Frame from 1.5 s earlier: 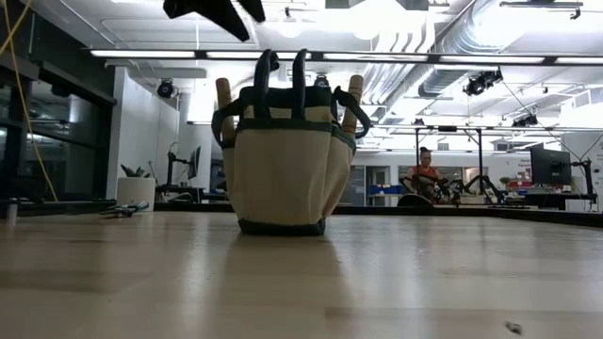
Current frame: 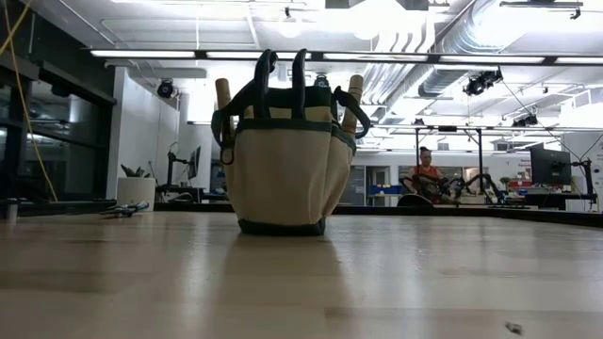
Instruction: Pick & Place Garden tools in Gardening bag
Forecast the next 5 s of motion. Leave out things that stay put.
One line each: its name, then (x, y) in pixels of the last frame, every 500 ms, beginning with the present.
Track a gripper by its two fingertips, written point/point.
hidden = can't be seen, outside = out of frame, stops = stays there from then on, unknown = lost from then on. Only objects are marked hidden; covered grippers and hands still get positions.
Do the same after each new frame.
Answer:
red cloth: hidden hidden hidden hidden hidden hidden (64, 55) (226, 13) (264, 37) (285, 80) (286, 82)
robot's left gripper: outside outside outside outside outside outside (35, 77)/(25, 68) (237, 17)/(236, 12) (275, 55)/(271, 55) (289, 98)/(283, 100) (292, 99)/(285, 100)

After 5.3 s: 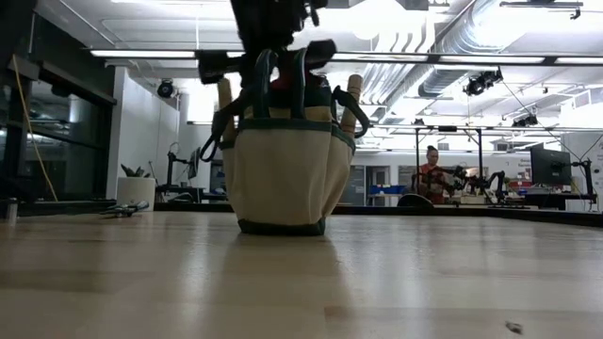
robot's left gripper: (289, 120)/(281, 121) (291, 124)/(279, 126) (301, 123)/(268, 129) (300, 110)/(267, 115) (290, 107)/(270, 111) (276, 103)/(276, 103) (274, 107)/(274, 107) (274, 99)/(274, 99) (260, 79)/(260, 79) (251, 75)/(251, 75) (250, 75)/(250, 75)
robot's right gripper: outside outside outside outside outside outside outside outside outside/(335, 10) (322, 66)/(318, 74) (319, 93)/(314, 97)

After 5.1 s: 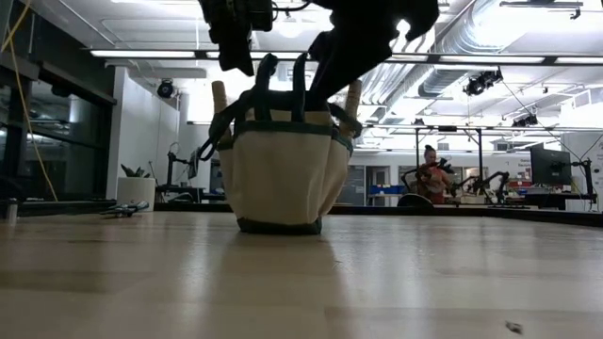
beige and green gardening bag: (285, 156) (295, 156) (319, 151) (359, 154) (399, 157) (434, 160) (448, 160) (440, 162) (415, 164) (406, 166) (402, 168)
robot's left gripper: (250, 75)/(250, 75) (250, 75)/(250, 75) (250, 75)/(250, 75) (250, 75)/(250, 75) (250, 71)/(250, 71) (250, 64)/(250, 64) (247, 61)/(247, 61) stops
robot's right gripper: (318, 99)/(312, 103) (323, 111)/(318, 113) (335, 94)/(335, 94) (442, 80)/(442, 80) (494, 98)/(494, 98) (500, 102)/(500, 102) (516, 103)/(516, 103) (505, 107)/(505, 107) (469, 119)/(469, 119) (448, 124)/(447, 124) (448, 128)/(446, 128)

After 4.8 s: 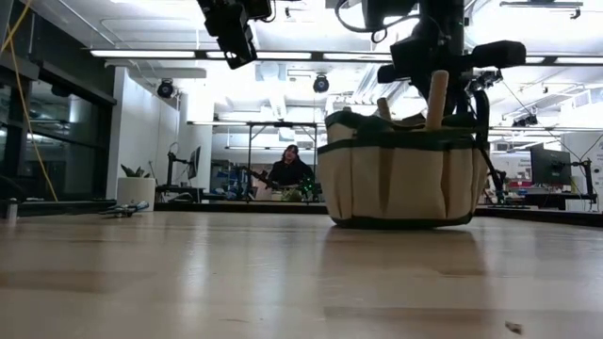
robot's left gripper: (247, 57)/(247, 57) (247, 57)/(247, 57) (247, 57)/(247, 57) (247, 60)/(247, 60) (245, 64)/(245, 64) (232, 86)/(232, 86) (190, 158)/(190, 158) (153, 178)/(157, 179) (147, 187)/(164, 189) (133, 207)/(152, 209) (131, 216)/(147, 217)
robot's right gripper: (445, 127)/(444, 127) (450, 128)/(433, 128) (450, 119)/(428, 117) (450, 99)/(428, 94) (444, 82)/(440, 80) (443, 60)/(453, 64) (443, 55)/(455, 60) (443, 56)/(452, 59) (439, 59)/(447, 61) stops

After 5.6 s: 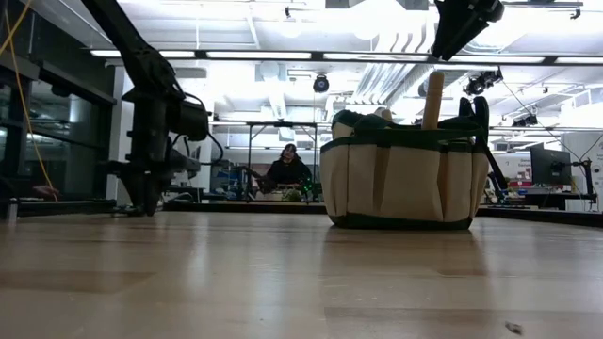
dark pruning shears: (132, 209) (176, 178) (234, 100) (280, 37) (288, 24) (296, 11) (298, 7) (298, 7) (298, 7) (297, 8) (294, 12)
robot's left gripper: (141, 216)/(146, 216) (187, 171)/(191, 169) (243, 97)/(245, 93) (295, 20)/(296, 16) outside outside outside outside outside outside (300, 6)/(300, 1)
robot's right gripper: (437, 58)/(445, 61) (424, 52)/(433, 56) (373, 12)/(382, 24) outside outside outside/(321, 13) (302, 23)/(310, 36) (301, 28)/(307, 39) (302, 28)/(303, 32) (307, 32)/(308, 32) outside

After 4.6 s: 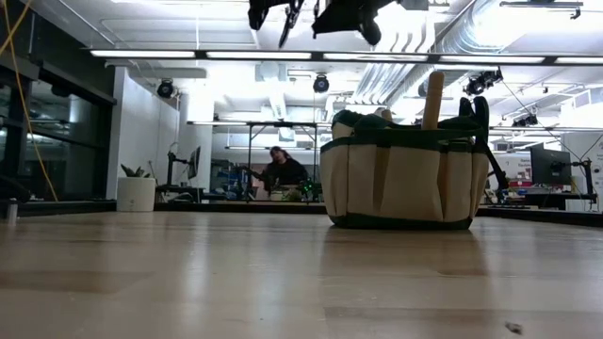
dark pruning shears: (297, 8) (293, 13) (291, 13) (293, 8) (303, 5) (337, 18) (319, 16) (309, 18) (323, 25) (311, 21) (310, 24)
robot's left gripper: outside (300, 6)/(300, 1) (300, 3)/outside outside outside outside outside outside outside outside outside
robot's right gripper: (313, 30)/(313, 30) outside outside outside outside outside outside outside outside stops

